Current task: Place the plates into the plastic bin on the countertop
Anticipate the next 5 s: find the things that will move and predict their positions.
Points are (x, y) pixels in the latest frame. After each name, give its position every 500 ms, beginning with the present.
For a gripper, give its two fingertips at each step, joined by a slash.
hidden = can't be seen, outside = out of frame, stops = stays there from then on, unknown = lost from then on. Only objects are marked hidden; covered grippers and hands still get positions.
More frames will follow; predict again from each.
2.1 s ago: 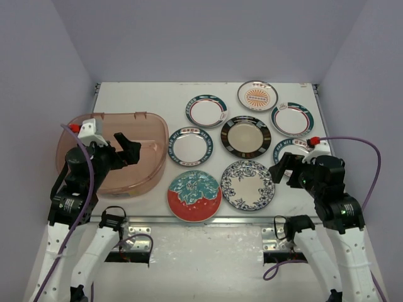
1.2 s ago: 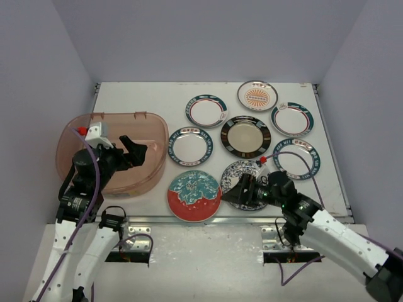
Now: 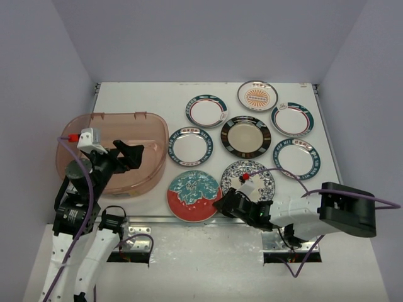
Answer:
red and teal flower plate: (194, 196) (194, 193) (209, 183) (209, 159) (193, 148) (189, 141) (147, 138) (129, 151) (131, 159) stops
robot's left gripper: (121, 148)/(142, 146) (120, 149)/(142, 146) (140, 151)/(159, 152) (155, 145)/(171, 145) (167, 142)/(177, 139) (168, 131)/(169, 131) (109, 137)/(109, 136) (112, 160)/(113, 160) (108, 158)/(119, 139) (135, 119)/(154, 108) (212, 168)/(231, 171)
robot's right gripper: (214, 204)/(216, 205) (211, 200)/(211, 200) (229, 185)/(230, 186) (232, 162)/(232, 162) (221, 146)/(222, 146) (215, 136)/(220, 143) (231, 140)/(245, 142) (237, 163)/(252, 161) (237, 175)/(253, 176) (249, 172)/(268, 175) (272, 169)/(293, 168)

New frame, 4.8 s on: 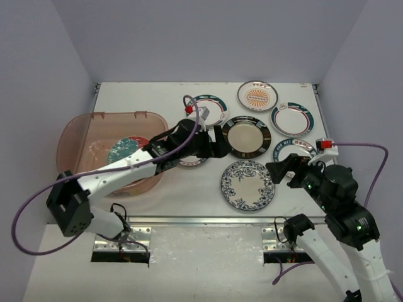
blue and white floral plate: (247, 185) (247, 185) (248, 188) (222, 146) (129, 107) (121, 143) (135, 152) (133, 157) stops
black-rimmed beige plate: (246, 137) (246, 137) (246, 137) (246, 137) (246, 137) (246, 137) (246, 137) (246, 137) (245, 138) (245, 143) (244, 148)
robot's left gripper: (211, 146)/(230, 148) (220, 179)/(236, 181) (232, 181)/(232, 181) (203, 146)/(203, 146) (98, 119)/(99, 118) (102, 152)/(102, 152) (111, 159)/(118, 148) (92, 154)/(107, 137) (115, 134)/(135, 126) (125, 141)/(143, 138) (129, 137)/(145, 132)
robot's right gripper: (268, 163)/(288, 164) (266, 176)/(286, 173) (263, 181)/(281, 175) (261, 179)/(279, 174) (257, 174)/(275, 170) (253, 174)/(271, 171) (248, 174)/(264, 171) (245, 175)/(263, 178) (247, 163)/(261, 174) (248, 151)/(251, 159) (253, 163)/(253, 163)

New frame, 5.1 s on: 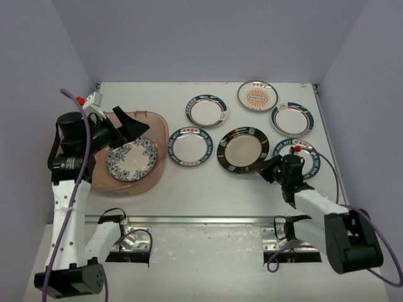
black-rimmed beige plate: (243, 150) (234, 137) (212, 138) (200, 137) (134, 125) (125, 135) (131, 152) (131, 159) stops
robot's left gripper: (132, 132)/(148, 127) (172, 136)/(188, 136) (186, 135)/(191, 135) (180, 131)/(180, 131) (113, 136)/(113, 136) (108, 143)/(108, 143) (115, 157)/(115, 157) (112, 171)/(123, 152) (110, 177)/(124, 159) (109, 167)/(124, 149) (116, 134)/(134, 125)
robot's right gripper: (253, 164)/(253, 164) (251, 158)/(251, 158) (239, 153)/(239, 153) (238, 145)/(239, 147) (238, 150)/(246, 152) (238, 155)/(247, 155) (237, 161)/(244, 160) (236, 161)/(242, 161) (230, 159)/(242, 167) (205, 149)/(218, 158) (209, 152)/(209, 152)

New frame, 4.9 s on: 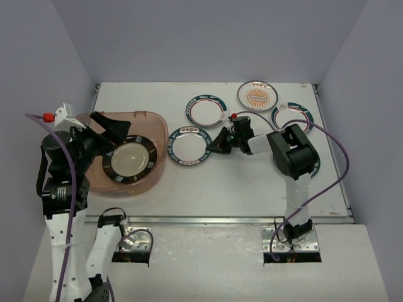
white plate with lettered teal rim: (190, 145) (198, 151) (197, 159) (141, 136) (123, 146) (127, 157) stops
white plate with green and red rings: (207, 111) (207, 111) (207, 111) (207, 111) (207, 111) (207, 111) (207, 111) (211, 127) (185, 155) (172, 148) (142, 151)
robot's left gripper: (110, 133)/(128, 123) (130, 132)/(147, 127) (180, 140)/(180, 140) (109, 126)/(109, 126) (100, 151)/(100, 151) (98, 166)/(114, 149) (110, 146)/(129, 137) (121, 151)/(141, 148) (151, 142)/(166, 140) (160, 133)/(160, 133) (88, 139)/(88, 139)
robot's right gripper: (207, 149)/(207, 149) (227, 159)/(227, 159) (220, 154)/(220, 154) (229, 146)/(241, 144) (233, 147)/(246, 145) (228, 139)/(242, 146) (219, 115)/(229, 123) (226, 124)/(226, 124) (204, 137)/(204, 137) (200, 140)/(202, 140) (229, 137)/(241, 139)

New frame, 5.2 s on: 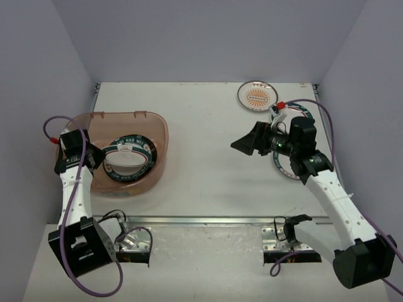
orange sunburst plate: (258, 96) (258, 96) (258, 96) (258, 96) (258, 96) (258, 95) (256, 95) (232, 104) (200, 120) (173, 135) (111, 139)
robot's left gripper: (103, 155)/(103, 155) (101, 162)/(115, 145) (105, 159)/(124, 147) (80, 162)/(100, 146) (80, 152)/(100, 135) (90, 152)/(110, 137) (91, 152)/(111, 137) (95, 148)/(116, 135) (142, 140)/(157, 139) (157, 139)/(157, 139) (103, 152)/(103, 151)
robot's right gripper: (232, 144)/(244, 143) (234, 152)/(248, 153) (236, 147)/(252, 154) (239, 129)/(256, 139) (244, 117)/(253, 133) (255, 101)/(254, 116) (252, 110)/(252, 110) (239, 120)/(239, 120) (209, 133)/(209, 133) (200, 147)/(202, 147) (220, 152)/(234, 151)

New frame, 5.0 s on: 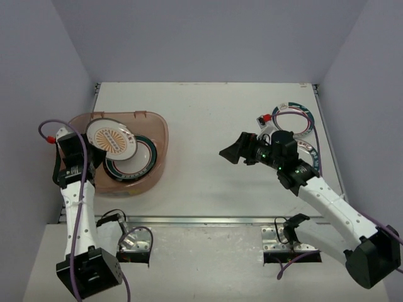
orange sunburst plate: (111, 139) (121, 150) (128, 158) stops
white plate with green and red rings: (292, 120) (292, 120) (292, 120) (292, 120) (292, 120) (289, 117) (271, 114) (247, 116) (232, 118) (204, 124) (179, 142)
robot's left gripper: (103, 152)/(103, 152) (107, 169)/(121, 153) (91, 166)/(109, 148) (102, 151)/(121, 140) (107, 150)/(126, 141) (112, 149)/(131, 141) (113, 149)/(132, 142) (114, 149)/(133, 142) (117, 149)/(135, 142) (150, 136)/(162, 132) (162, 130)/(164, 130)
robot's right gripper: (220, 152)/(234, 152) (231, 155)/(247, 156) (253, 140)/(271, 152) (287, 130)/(300, 147) (296, 127)/(311, 139) (291, 124)/(306, 134) (282, 120)/(283, 121) (263, 127)/(263, 127) (259, 121)/(259, 121) (225, 128)/(225, 128) (205, 137)/(205, 137)

